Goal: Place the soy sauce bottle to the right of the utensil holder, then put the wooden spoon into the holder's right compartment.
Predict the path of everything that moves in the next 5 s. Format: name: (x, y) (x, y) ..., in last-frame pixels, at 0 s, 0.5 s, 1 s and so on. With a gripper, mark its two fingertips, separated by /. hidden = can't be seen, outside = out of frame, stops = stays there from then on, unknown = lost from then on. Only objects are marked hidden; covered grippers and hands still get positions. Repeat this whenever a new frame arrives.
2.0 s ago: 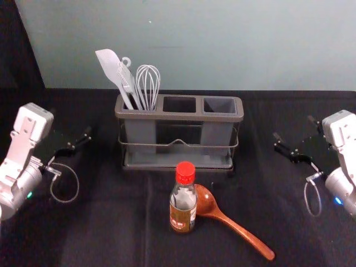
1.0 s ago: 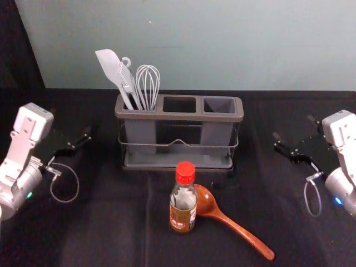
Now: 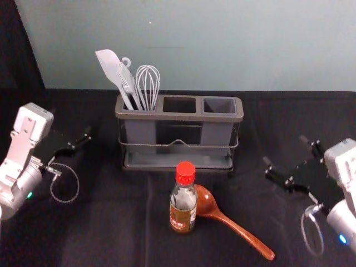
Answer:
soy sauce bottle with red cap: (184, 200) (184, 200) (184, 200) (184, 200) (184, 200) (184, 200) (186, 201) (201, 190) (240, 179) (276, 171) (281, 155)
robot's right gripper: (268, 161)/(302, 140) (236, 179)/(271, 156) (196, 193)/(229, 166) (171, 185)/(203, 157) (156, 179)/(187, 152) (162, 176)/(183, 159) (172, 174)/(185, 163) (190, 160)/(203, 149) (236, 146)/(251, 137) (270, 141)/(284, 132) (277, 123)/(290, 116)

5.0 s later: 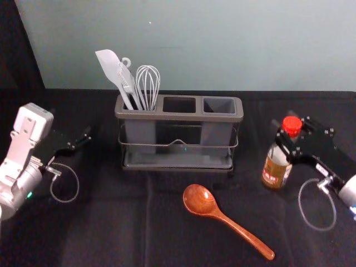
soy sauce bottle with red cap: (281, 155) (270, 132) (265, 131) (260, 130) (257, 130) (254, 131) stops
robot's right gripper: (277, 123)/(290, 116) (270, 100)/(282, 95) (265, 97)/(277, 93) (262, 97)/(273, 94) (260, 98)/(272, 95) (257, 100)/(274, 95) (255, 94)/(287, 82) (225, 98)/(259, 78) (185, 123)/(217, 103) (174, 134)/(206, 114) (177, 133)/(209, 113)

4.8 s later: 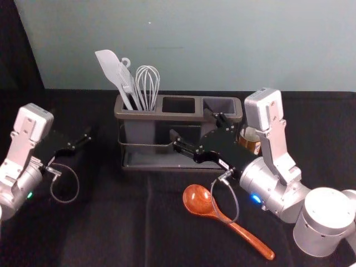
robot's right gripper: (174, 134)/(206, 114) (178, 126)/(212, 104) (173, 146)/(207, 122) (179, 185)/(211, 162) (179, 184)/(210, 162) (181, 192)/(212, 171) (183, 205)/(211, 183) (184, 210)/(211, 189) (183, 212)/(211, 190) (185, 213)/(212, 191) (187, 207)/(210, 189)

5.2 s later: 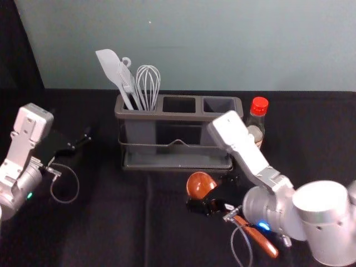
wooden spoon: (226, 210) (245, 172) (257, 149) (256, 148) (256, 146) (254, 109) (249, 67) (241, 51) (233, 36) (222, 36) (216, 47)
robot's right gripper: (190, 199)/(214, 181) (215, 150)/(246, 134) (229, 127)/(266, 110) (227, 128)/(263, 112) (226, 128)/(263, 112) (234, 89)/(272, 75) (221, 34)/(259, 16) (221, 16)/(252, 6) (217, 11)/(245, 5) (206, 11)/(234, 5) (200, 19)/(228, 14)

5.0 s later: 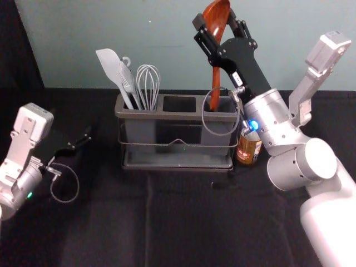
wooden spoon: (216, 47) (219, 58) (199, 93) (211, 111) stops
robot's right gripper: (200, 19)/(228, 14) (203, 31)/(231, 25) (204, 27)/(238, 20) (224, 10)/(261, 3) outside (313, 9)/outside (324, 46)/outside (313, 87)/(354, 74) (302, 110)/(339, 98) (290, 118)/(325, 106) (277, 114)/(309, 102)

